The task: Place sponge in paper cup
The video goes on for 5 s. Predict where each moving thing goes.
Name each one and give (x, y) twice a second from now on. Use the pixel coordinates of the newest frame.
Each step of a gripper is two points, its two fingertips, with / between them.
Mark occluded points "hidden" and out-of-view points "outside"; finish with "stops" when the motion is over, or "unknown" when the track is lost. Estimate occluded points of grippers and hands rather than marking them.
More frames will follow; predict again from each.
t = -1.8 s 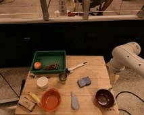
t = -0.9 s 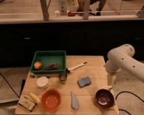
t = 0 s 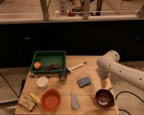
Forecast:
robot's right gripper: (104, 88)/(97, 72) (101, 88)/(94, 73) (98, 88)/(90, 74) (97, 88)/(88, 75) (95, 88)/(86, 76) (94, 89)/(85, 76) (93, 89)/(84, 77) (93, 90)/(84, 77) stops

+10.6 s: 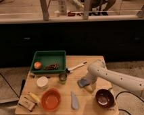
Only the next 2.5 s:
robot's right gripper: (93, 90)/(83, 79) (93, 90)/(83, 79) (92, 90)/(82, 79) (90, 89)/(81, 79) (87, 86)/(84, 83) (87, 84)/(86, 83)

